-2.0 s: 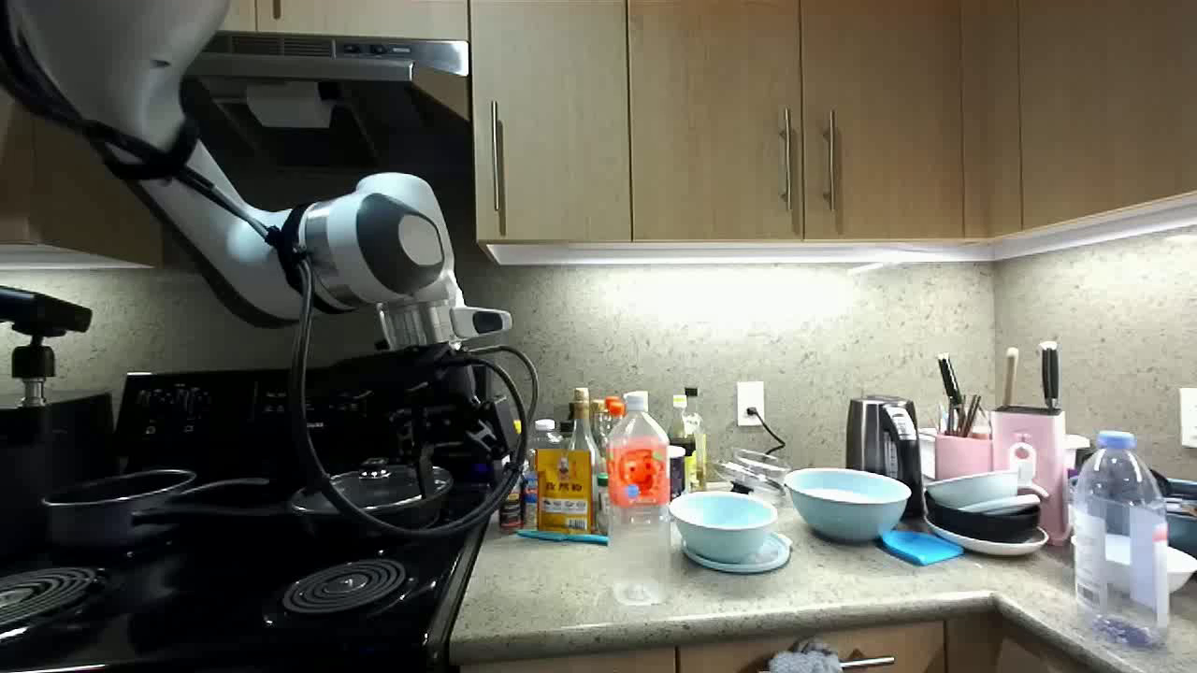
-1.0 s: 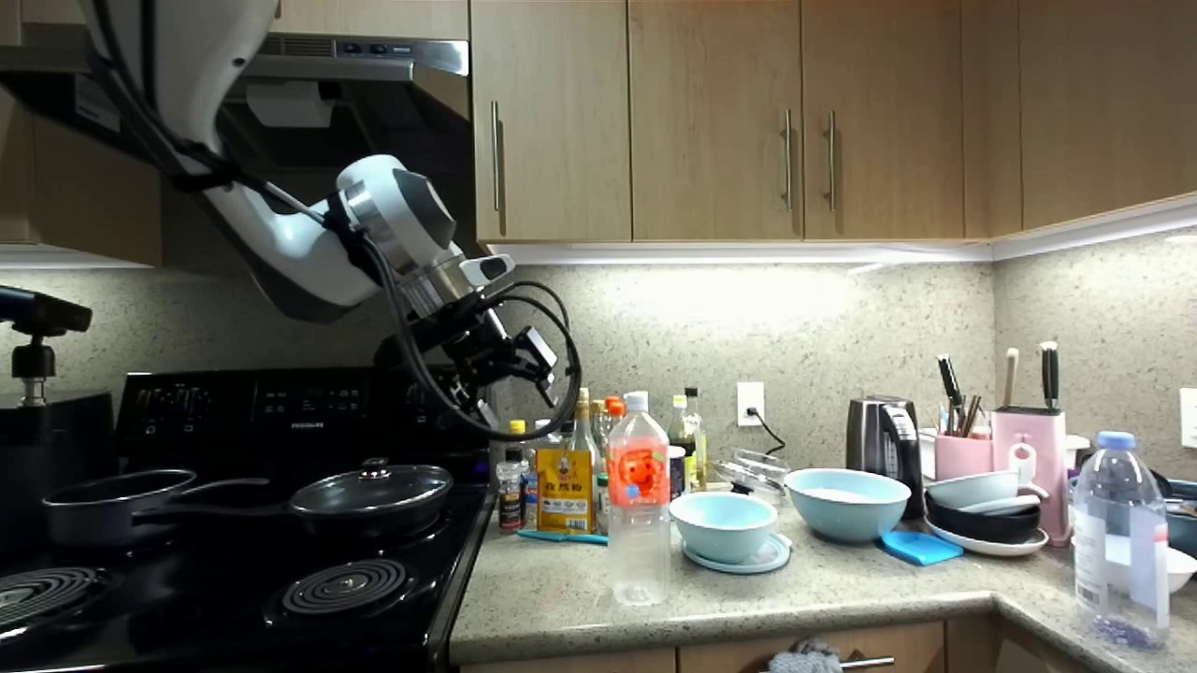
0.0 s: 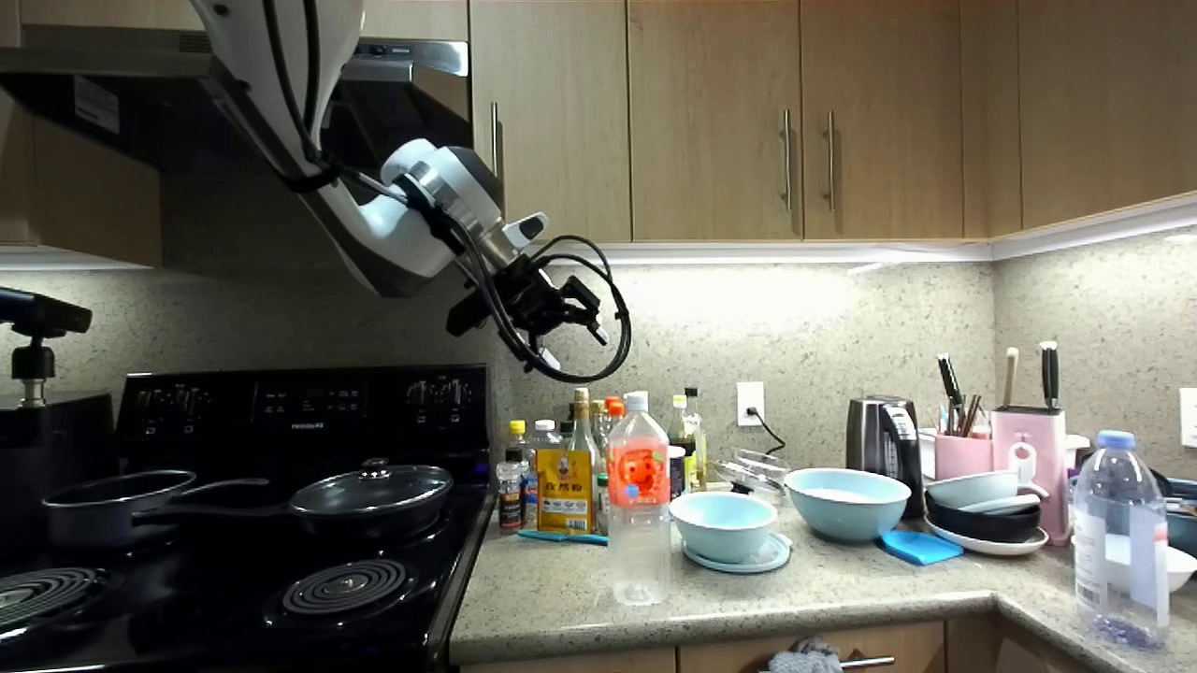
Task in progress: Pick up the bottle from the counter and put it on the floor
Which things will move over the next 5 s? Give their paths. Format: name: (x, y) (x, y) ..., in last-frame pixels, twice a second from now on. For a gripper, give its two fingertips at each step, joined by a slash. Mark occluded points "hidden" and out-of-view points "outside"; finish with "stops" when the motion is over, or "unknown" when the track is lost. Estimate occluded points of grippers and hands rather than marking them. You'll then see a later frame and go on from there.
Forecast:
gripper: (604, 343)/(560, 369) (649, 345)/(604, 368) (655, 378)/(608, 395) (650, 381)/(602, 397) (638, 400)/(589, 411) (641, 395)/(593, 405) (651, 398)/(604, 404) (655, 408)/(609, 408) (671, 405)/(625, 406) (648, 425)/(605, 416) (616, 432)/(586, 421)

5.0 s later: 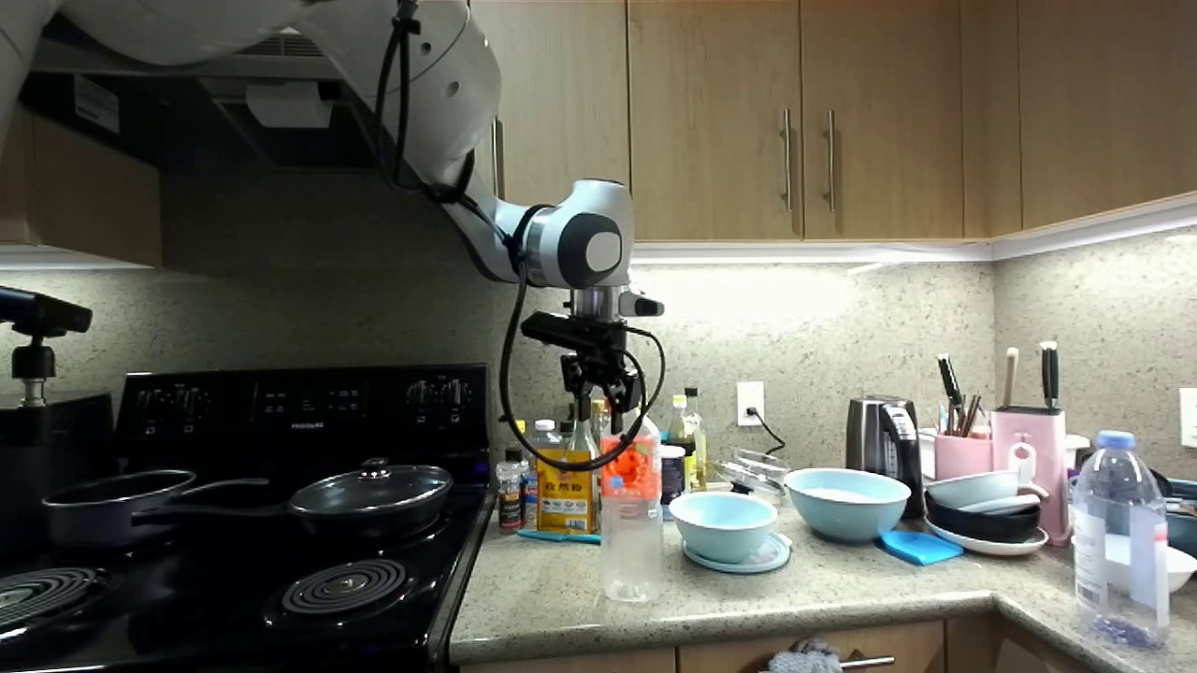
gripper: (616, 432)/(586, 421) (621, 430)/(582, 415) (621, 430)/(582, 415) (634, 417)/(595, 399) (644, 418)/(605, 401) (663, 426)/(620, 415) (659, 431)/(615, 420) (647, 419)/(603, 413) (643, 411)/(600, 405) (653, 407)/(610, 401) (663, 407)/(620, 400)

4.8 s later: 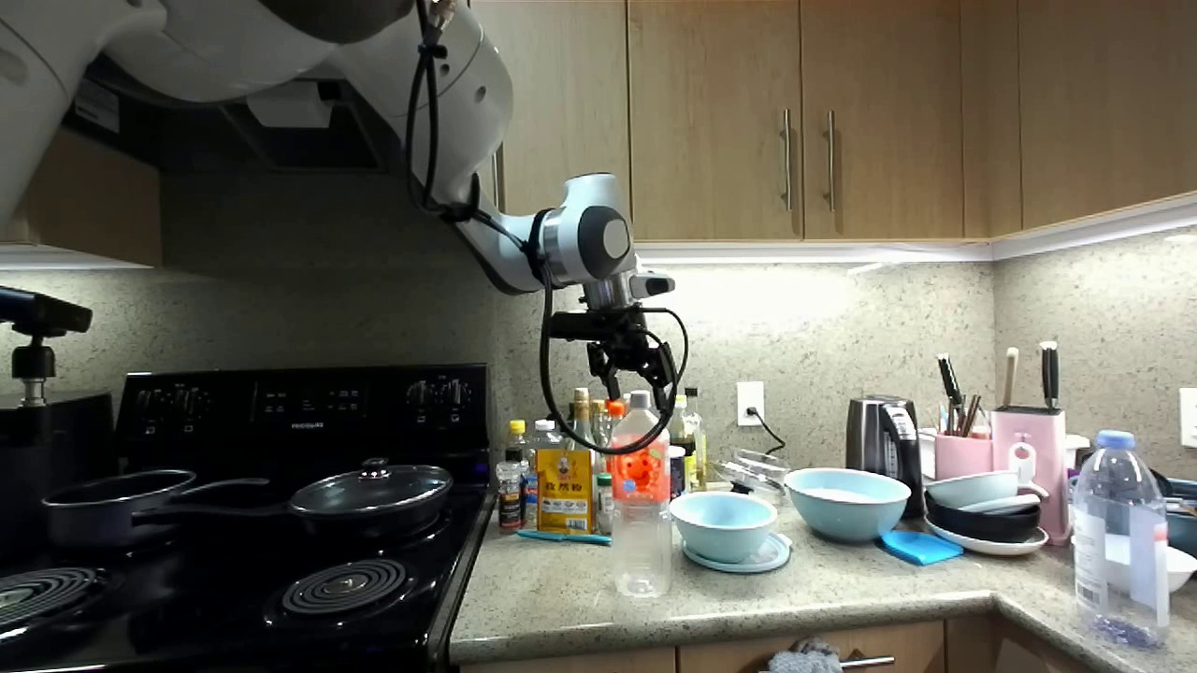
gripper: (661, 407)/(618, 401) (663, 408)/(620, 401) (663, 408)/(620, 401) (653, 412)/(622, 406) (646, 413)/(630, 410) (645, 414)/(629, 411) (658, 418)/(641, 414) (658, 421)/(643, 416) (653, 424)/(637, 419) (653, 426)/(639, 418) (647, 416)/(634, 408)

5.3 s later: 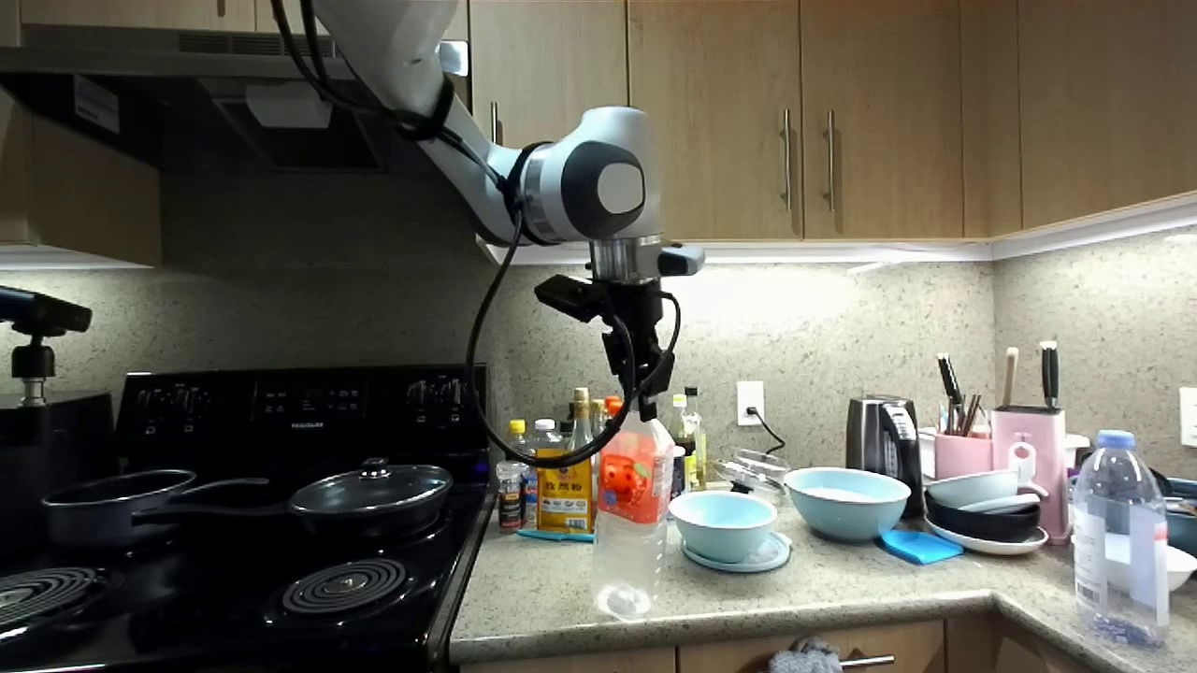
clear plastic bottle with red label: (632, 512) (648, 498) (658, 510) (674, 532) (673, 545) (697, 560) (718, 573) (730, 592) (759, 640) (746, 640) (708, 646)
gripper: (648, 420)/(635, 411) (661, 409)/(649, 398) (669, 419)/(656, 410) (698, 432)/(684, 423) (694, 447)/(686, 434) (731, 466)/(722, 452) (751, 479)/(742, 465) (753, 484)/(744, 470) (793, 540)/(783, 524) (792, 550)/(784, 532) (765, 569)/(759, 551)

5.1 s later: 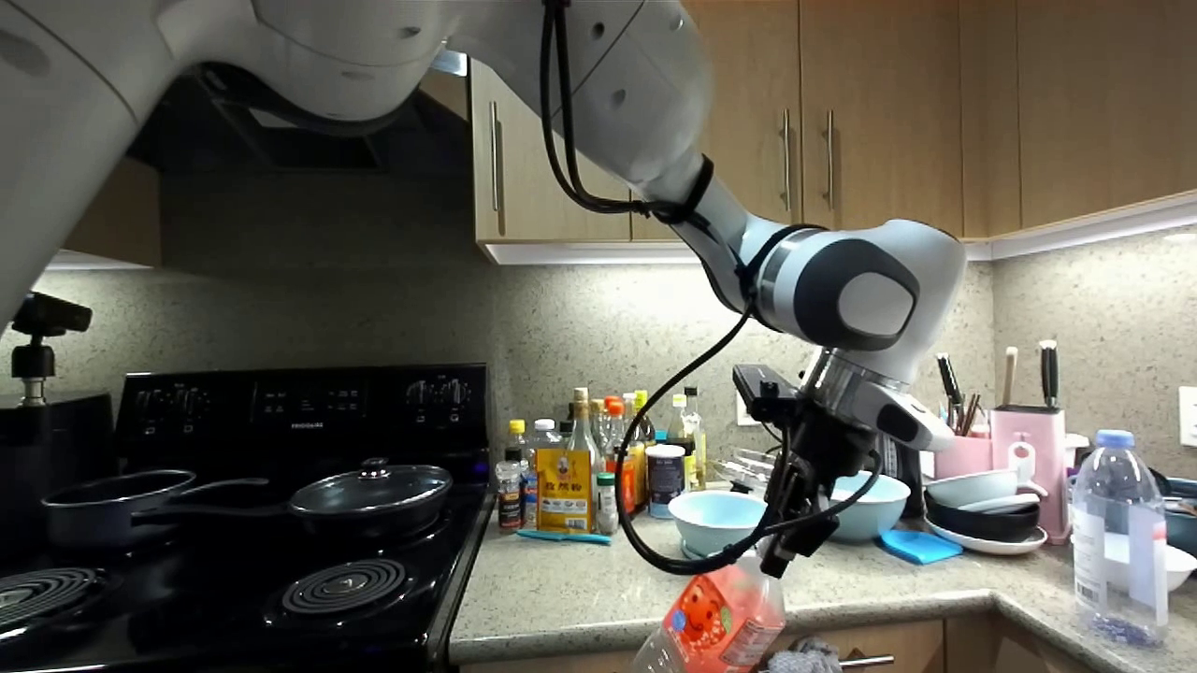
clear plastic bottle with red label: (703, 647) (714, 654) (756, 671) (735, 671) hidden hidden hidden hidden hidden hidden hidden
gripper: (770, 574)/(764, 555) (775, 580)/(769, 561) (827, 639)/(819, 616) outside/(809, 651) outside outside outside outside outside outside outside

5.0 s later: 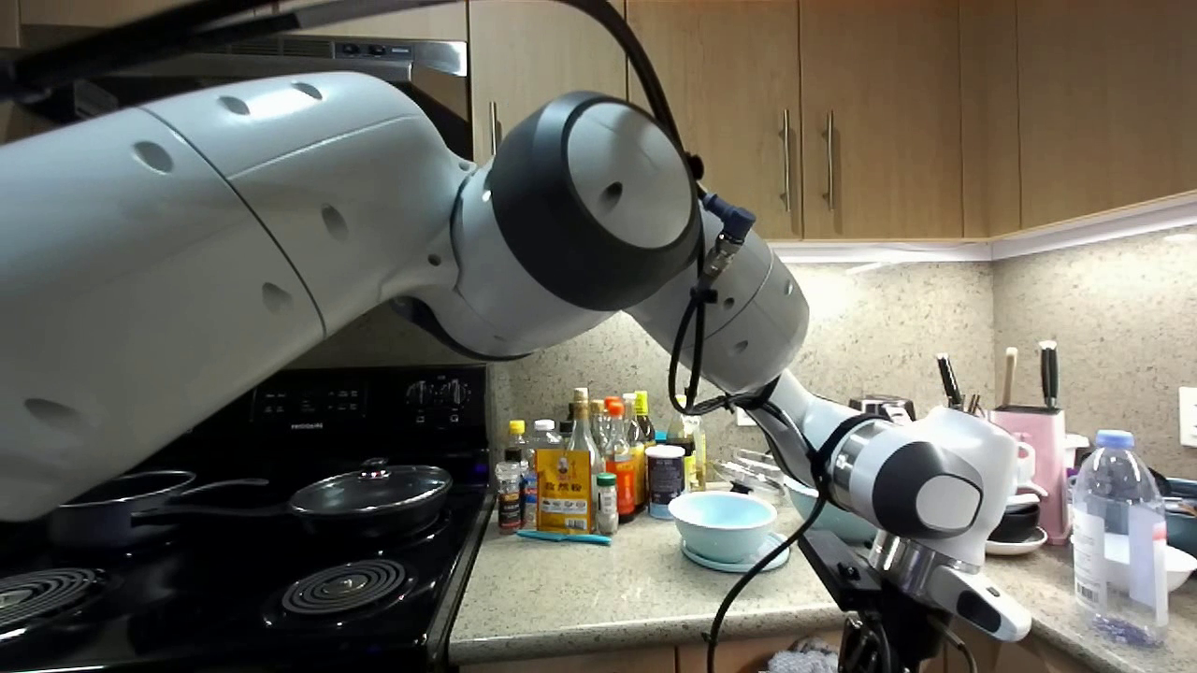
gripper: outside outside outside outside outside outside outside outside outside outside/(828, 671) outside

